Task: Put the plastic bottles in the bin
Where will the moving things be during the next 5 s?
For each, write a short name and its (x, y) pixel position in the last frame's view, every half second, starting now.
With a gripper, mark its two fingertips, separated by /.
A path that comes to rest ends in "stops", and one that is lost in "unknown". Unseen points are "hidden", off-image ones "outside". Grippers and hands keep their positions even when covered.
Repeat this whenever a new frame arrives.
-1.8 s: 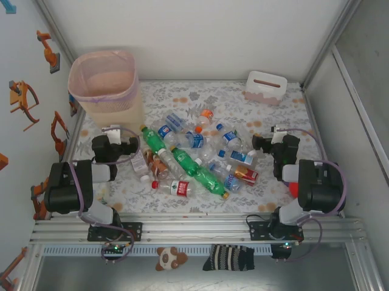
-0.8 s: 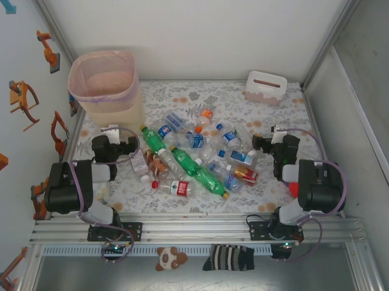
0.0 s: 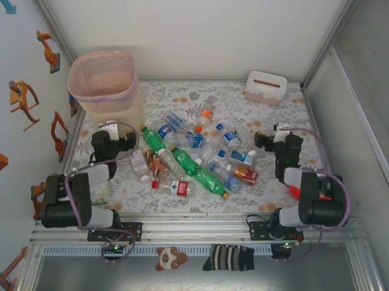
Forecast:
clear bottle with pale label: (139, 164) (139, 164) (139, 164) (139, 164) (139, 165) (138, 165) (134, 159) (124, 124) (111, 86) (104, 65) hidden
robot's left gripper: (111, 132)/(132, 133) (106, 131)/(128, 127) (118, 154)/(135, 146) (128, 163)/(145, 156) (129, 164)/(145, 158) (130, 164)/(144, 159) (127, 158)/(140, 153) (115, 123)/(129, 120) (101, 78)/(117, 77) (95, 55)/(111, 56) (111, 83)/(123, 82)
robot's right gripper: (259, 131)/(279, 131) (265, 131)/(283, 133) (265, 132)/(281, 138) (262, 136)/(278, 142) (263, 135)/(279, 141) (264, 135)/(279, 141) (264, 135)/(279, 141) (265, 133)/(281, 139) (268, 129)/(285, 135) (271, 129)/(288, 136) (271, 130)/(288, 136)

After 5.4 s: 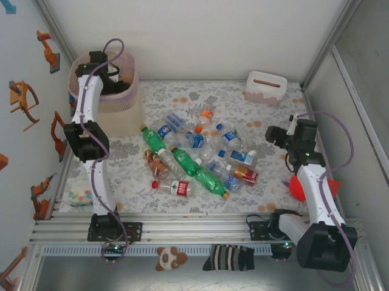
robot's left gripper: (119, 97)/(130, 96) (125, 110)/(135, 107) (124, 108)/(139, 105) (116, 91)/(131, 88) (112, 76)/(129, 74) (126, 112)/(143, 109) (133, 147)/(147, 142) (140, 154)/(150, 148) (142, 156)/(151, 150) (143, 157)/(150, 153) (142, 154)/(148, 150)

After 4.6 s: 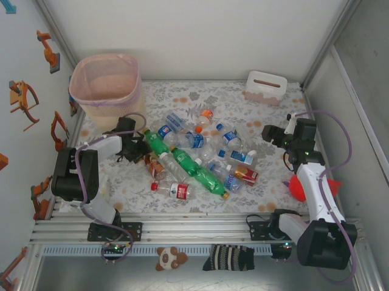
brown-label bottle: (154, 167) (151, 162) (142, 149) (126, 122) (109, 89) (109, 89) (109, 89) hidden hidden hidden hidden
robot's left gripper: (144, 157)/(150, 153) (140, 151)/(146, 147) (131, 132)/(138, 129) (116, 98)/(124, 97) (97, 60)/(107, 60) (91, 49)/(100, 50) (108, 79)/(115, 80) (116, 104)/(124, 104) (114, 106)/(127, 106) (105, 82)/(119, 81) (100, 76)/(115, 71)

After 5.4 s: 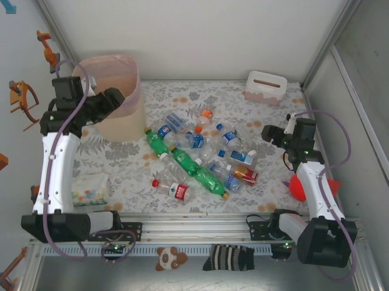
clear bottle with red cap and label: (173, 190) (173, 190) (173, 190) (173, 190) (173, 190) (173, 187) (169, 179) (155, 163) (131, 130) (113, 107) (102, 96)
robot's left gripper: (111, 106)/(122, 97) (130, 154)/(138, 144) (142, 181)/(148, 168) (151, 191)/(156, 179) (156, 188)/(159, 179) (156, 187)/(158, 180) (149, 172)/(153, 166) (137, 150)/(142, 145) (116, 108)/(123, 107) (90, 56)/(100, 58) (87, 49)/(95, 51)

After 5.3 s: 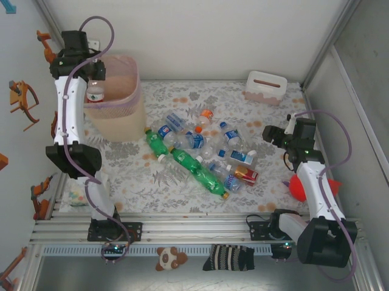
clear bottle with white cap: (244, 139) (244, 139) (244, 139) (244, 139) (244, 139) (244, 139) (245, 139) (248, 139) (251, 138) (252, 137) (249, 131)
robot's left gripper: (92, 69)/(99, 70) (99, 92)/(106, 92) (101, 93)/(111, 93) (98, 82)/(110, 81) (97, 72)/(110, 70) (109, 94)/(121, 91) (118, 103)/(129, 99) (124, 103)/(135, 99) (128, 105)/(138, 102) (134, 106)/(144, 102) (152, 103)/(163, 101)
robot's right gripper: (267, 130)/(283, 135) (267, 130)/(283, 136) (267, 131)/(283, 136) (262, 129)/(276, 132) (245, 137)/(256, 137) (243, 138)/(253, 138) (243, 140)/(251, 140) (250, 140)/(259, 140) (249, 142)/(259, 143) (251, 144)/(259, 145) (252, 125)/(261, 126)

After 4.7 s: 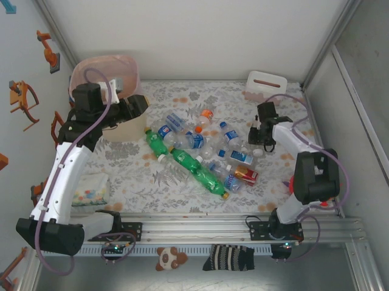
clear bottle with white cap: (253, 137) (247, 127) (241, 116) (237, 111) (236, 111) (225, 109) (190, 97) (144, 81) (117, 71) hidden hidden
robot's left gripper: (138, 105)/(148, 102) (169, 102)/(182, 102) (207, 99)/(223, 103) (221, 103)/(238, 107) (226, 104)/(239, 107) (222, 101)/(234, 103) (180, 79)/(193, 81) (114, 54)/(132, 56) (110, 69)/(125, 70) (119, 92)/(131, 92) (122, 108)/(135, 107)
robot's right gripper: (253, 140)/(261, 141) (246, 121)/(254, 120) (230, 121)/(238, 119) (227, 121)/(235, 118) (228, 120)/(235, 118) (227, 121)/(240, 117) (233, 122)/(247, 117) (236, 121)/(251, 116) stops

